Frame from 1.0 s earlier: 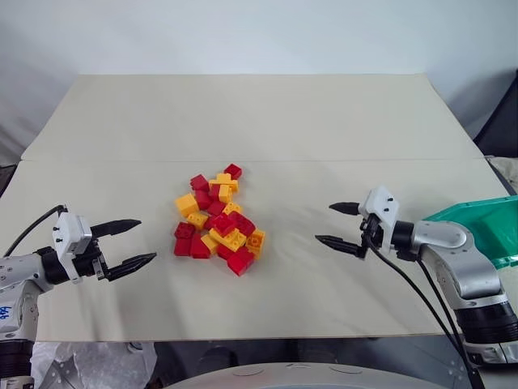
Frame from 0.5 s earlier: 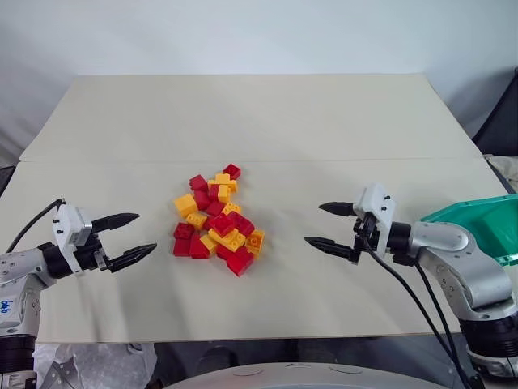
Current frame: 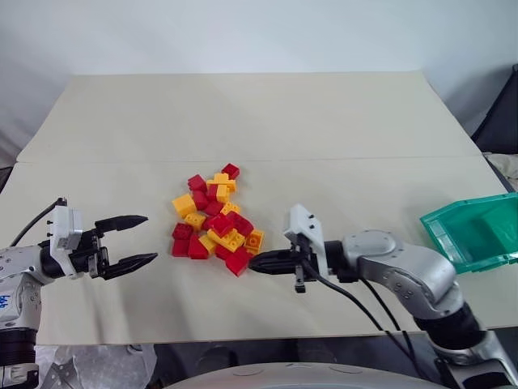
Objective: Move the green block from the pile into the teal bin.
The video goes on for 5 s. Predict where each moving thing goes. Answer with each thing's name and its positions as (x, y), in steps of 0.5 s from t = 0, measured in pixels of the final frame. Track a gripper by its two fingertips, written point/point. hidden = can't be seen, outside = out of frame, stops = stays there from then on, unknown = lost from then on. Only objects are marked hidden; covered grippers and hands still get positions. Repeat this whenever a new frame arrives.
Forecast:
green block: hidden hidden (229, 238) (229, 238) (229, 238) (227, 238) (232, 237) (298, 210) (384, 192) (425, 216) (467, 240)
tall red block: (239, 261) (238, 261) (231, 260) (231, 260) (232, 262) (239, 281) (250, 324) (254, 324) (257, 323) (258, 321) (260, 320)
long yellow block: (226, 237) (224, 234) (210, 215) (210, 215) (209, 215) (208, 215) (207, 216) (216, 215) (223, 214) (223, 212) (224, 210)
long red block: (240, 224) (241, 221) (243, 204) (247, 190) (247, 190) (247, 190) (246, 190) (252, 189) (256, 189) (258, 188) (261, 187)
small red block: (222, 225) (217, 224) (185, 224) (184, 229) (183, 229) (182, 229) (181, 230) (188, 229) (193, 228) (195, 226) (198, 225)
left gripper: (148, 218)/(159, 254) (156, 225)/(163, 263) (164, 221)/(171, 259) (170, 219)/(178, 257) (172, 218)/(180, 257) (172, 222)/(182, 260) (177, 222)/(189, 259) (221, 206)/(230, 244) (263, 188)/(270, 228) (259, 182)/(268, 219) (256, 175)/(266, 210)
right gripper: (248, 262)/(248, 267) (217, 254)/(218, 258) (236, 212)/(237, 216) (260, 209)/(258, 222) (246, 203)/(240, 240) (226, 224)/(221, 249) (233, 227)/(227, 247) (299, 201)/(293, 218) (381, 180)/(373, 198) (394, 185)/(381, 208) (408, 189)/(389, 219)

